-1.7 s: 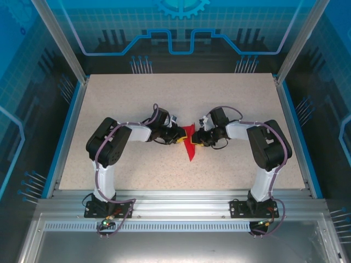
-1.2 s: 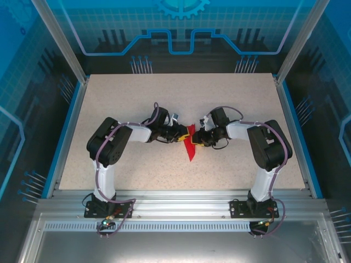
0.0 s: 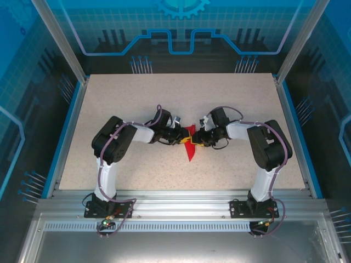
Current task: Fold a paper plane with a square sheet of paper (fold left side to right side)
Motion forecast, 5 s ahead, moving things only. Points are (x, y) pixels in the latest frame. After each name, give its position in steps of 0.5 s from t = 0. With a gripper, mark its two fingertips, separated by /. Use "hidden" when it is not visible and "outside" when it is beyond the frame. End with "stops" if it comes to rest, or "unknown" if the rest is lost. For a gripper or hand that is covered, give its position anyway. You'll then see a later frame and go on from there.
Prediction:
robot's left gripper: (189, 139)/(191, 138) (188, 138)/(188, 138) (185, 138)/(185, 138) (184, 138)/(184, 138) (184, 135)/(184, 135) stops
robot's right gripper: (191, 142)/(194, 144) (191, 142)/(194, 144) (194, 138)/(198, 140) (196, 137)/(198, 138) (193, 141)/(195, 142) (190, 146)/(192, 146) (188, 146)/(190, 147) (187, 144)/(188, 145) stops

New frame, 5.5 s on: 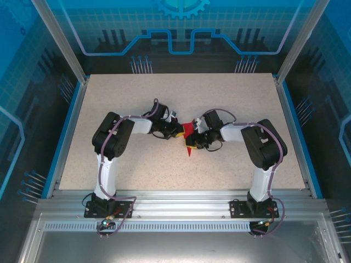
robot's right gripper: (185, 145)/(187, 146) (190, 141)/(193, 142) (188, 145)/(191, 146) (184, 147)/(186, 148) (183, 149)/(186, 150) (183, 149)/(186, 150) (183, 148)/(186, 149) (184, 130)/(186, 131) (185, 134)/(187, 134) stops

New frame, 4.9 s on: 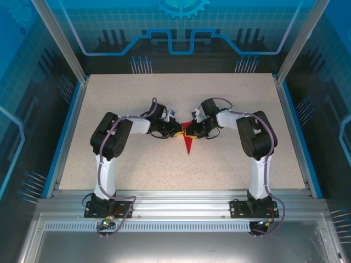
robot's left gripper: (182, 133)/(183, 132) (174, 138)/(176, 137) (194, 148)/(196, 147) (192, 150)/(194, 149) (192, 152)/(194, 151) (192, 155)/(194, 153) (187, 155)/(189, 153) (192, 148)/(194, 147) (190, 151)/(192, 150) stops

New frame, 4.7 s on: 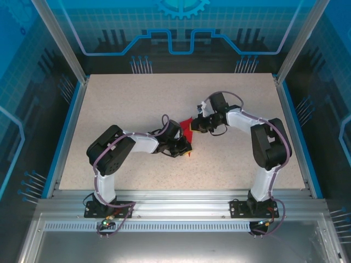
robot's left gripper: (190, 152)/(191, 151) (190, 152)/(191, 151) (190, 152)/(191, 151) (190, 152)/(191, 151) (190, 152)/(190, 151) (190, 151)/(190, 151) (190, 151)/(191, 151) (190, 151)/(191, 151) (190, 151)/(191, 151) (188, 155)/(188, 155) (184, 165)/(184, 164)
robot's right gripper: (190, 130)/(191, 130) (188, 140)/(189, 140) (187, 136)/(188, 136) (188, 135)/(188, 135) (188, 131)/(189, 131) (189, 122)/(190, 122) (192, 114)/(193, 115) (195, 114)/(197, 115) (185, 135)/(187, 135) (186, 136)/(187, 137) (185, 133)/(187, 134)

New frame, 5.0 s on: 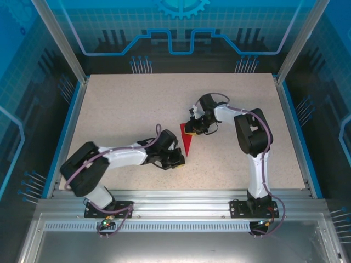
red paper plane: (186, 135) (188, 135) (187, 135) (188, 135) (193, 136) (192, 136) (194, 137) (196, 137) (199, 137) stops
robot's left gripper: (183, 164)/(184, 164) (156, 141)/(159, 140) (152, 143)/(155, 141) (153, 139)/(156, 138) (154, 137)/(158, 135) (152, 135)/(156, 133) stops
robot's right gripper: (185, 133)/(187, 134) (188, 123)/(198, 123) (190, 142)/(194, 142) (196, 139)/(196, 139) (205, 137)/(213, 137) (188, 144)/(196, 139) (188, 144)/(195, 138) (192, 143)/(198, 138) (199, 141)/(199, 141) (204, 140)/(204, 139) (202, 144)/(206, 142)

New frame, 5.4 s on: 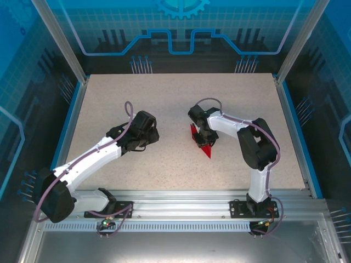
red paper plane: (201, 139) (200, 127) (199, 119) (200, 119) stops
robot's left gripper: (149, 136)/(155, 134) (145, 136)/(154, 133) (141, 138)/(155, 134) (141, 139)/(155, 135) (141, 140)/(155, 135) (140, 141)/(155, 136) (126, 133)/(141, 127) (101, 131)/(117, 125) (102, 133)/(117, 128) (110, 125)/(129, 123) (109, 123)/(128, 121)
robot's right gripper: (202, 146)/(207, 144) (204, 135)/(205, 134) (197, 124)/(198, 123) (200, 126)/(201, 126) (198, 127)/(202, 126) (198, 123)/(204, 122) (207, 115)/(223, 112) (234, 131)/(253, 131) (232, 124)/(250, 123) (226, 125)/(244, 122) (226, 124)/(244, 122)

